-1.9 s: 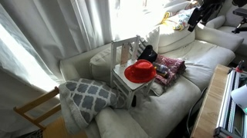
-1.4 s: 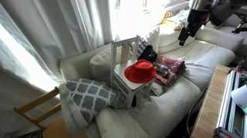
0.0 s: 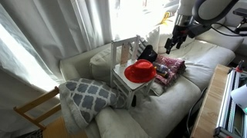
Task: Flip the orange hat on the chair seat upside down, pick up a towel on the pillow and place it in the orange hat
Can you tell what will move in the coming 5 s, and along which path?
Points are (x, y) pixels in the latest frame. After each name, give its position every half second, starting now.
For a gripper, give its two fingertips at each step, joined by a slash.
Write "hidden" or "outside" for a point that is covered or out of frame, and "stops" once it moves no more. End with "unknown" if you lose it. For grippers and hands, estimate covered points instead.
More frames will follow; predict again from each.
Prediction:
gripper: (177, 49)/(168, 54) (171, 48)/(163, 49) (165, 51)/(158, 50) (165, 54)/(158, 52) (163, 61)/(157, 60) (160, 65)/(154, 63) (159, 67)/(154, 66) (157, 68)/(152, 67) (154, 69)/(152, 68) (152, 67)/(152, 67) (151, 63)/(151, 63)

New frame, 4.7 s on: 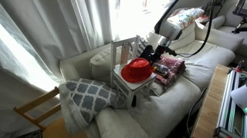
orange-red hat: (137, 70) (140, 69) (142, 58) (142, 56) (141, 55) (141, 50) (146, 59) (145, 63) (144, 66) (141, 68) (139, 71)
gripper: (151, 66)/(150, 66) (151, 58)/(151, 58) (150, 45)/(150, 45) (151, 43)/(151, 43) (149, 42)/(149, 42) (147, 36)/(147, 36) (150, 45)/(150, 45) (150, 51)/(149, 51) (146, 53)/(145, 53) (141, 58)/(141, 58) (135, 63)/(135, 64)

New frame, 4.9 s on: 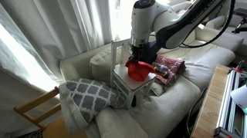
gripper: (136, 62)/(136, 62) (133, 69)/(133, 69) (134, 72)/(134, 72) (136, 77)/(136, 77) (132, 76)/(132, 76) (134, 75)/(133, 76) (133, 70)/(129, 76) (137, 45)/(132, 52) (140, 33)/(135, 40) (145, 25)/(137, 29) (151, 26)/(142, 28)

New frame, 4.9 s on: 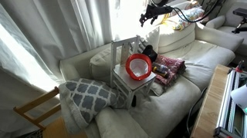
gripper: (151, 24)/(142, 27) (150, 31)/(141, 31) (149, 31)/(140, 31) (149, 32)/(141, 32) (148, 35)/(140, 35) (147, 37)/(139, 36) (147, 37)/(139, 36) (145, 37)/(137, 36) (144, 37)/(138, 37) (144, 38)/(139, 38) (144, 40)/(139, 41)

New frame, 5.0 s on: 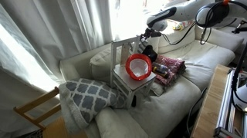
grey and white striped towel: (137, 47) (137, 47) (137, 44) (137, 35) (138, 25) (140, 18) (138, 13) (138, 8) (144, 11) (147, 11) (150, 22)
gripper: (144, 40)/(139, 41) (141, 44)/(139, 43) (139, 37)/(139, 37) (140, 27)/(140, 26) (141, 15)/(141, 15) (142, 11)/(142, 10) (141, 8)/(141, 8) outside outside outside outside

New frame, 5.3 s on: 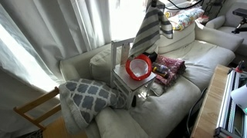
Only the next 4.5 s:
grey and white striped towel: (151, 31) (149, 39) (148, 47) (146, 52) (144, 54) (143, 54) (143, 57) (143, 61) (143, 63) (142, 65)
gripper: (154, 8)/(154, 8) (151, 24)/(151, 23) (148, 34)/(148, 34) (145, 39)/(145, 39) (142, 42)/(142, 42) (142, 42)/(142, 42) (140, 47)/(140, 47) (140, 53)/(140, 54) (139, 57)/(139, 57) (138, 60)/(138, 61)

